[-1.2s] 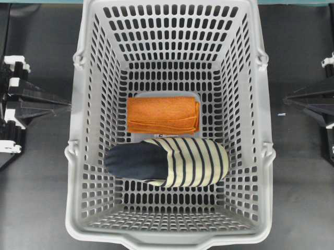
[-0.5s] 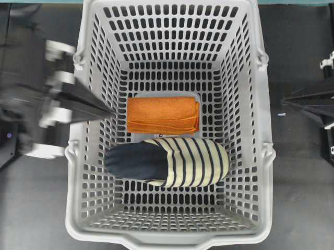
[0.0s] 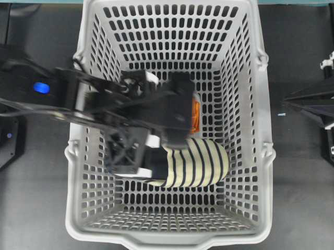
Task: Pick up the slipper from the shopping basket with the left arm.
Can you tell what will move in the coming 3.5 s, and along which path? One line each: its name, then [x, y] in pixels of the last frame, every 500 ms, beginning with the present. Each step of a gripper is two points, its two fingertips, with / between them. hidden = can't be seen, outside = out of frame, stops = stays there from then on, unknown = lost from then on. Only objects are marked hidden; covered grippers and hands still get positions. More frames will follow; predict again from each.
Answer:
striped slipper with navy insole: [167, 162] [167, 162] [166, 161] [163, 159] [161, 157] [165, 150] stops
left gripper: [148, 103]/[141, 156] [161, 122]/[159, 172] [168, 134]/[170, 180] [168, 135]/[168, 175] [168, 135]/[167, 170] [171, 128]/[169, 165] stops
right gripper: [284, 98]/[284, 102] [285, 101]/[285, 105] [286, 103]/[286, 107] [288, 104]/[288, 107] [289, 104]/[289, 108] [291, 105]/[291, 108] [293, 104]/[293, 108] [295, 103]/[295, 107]

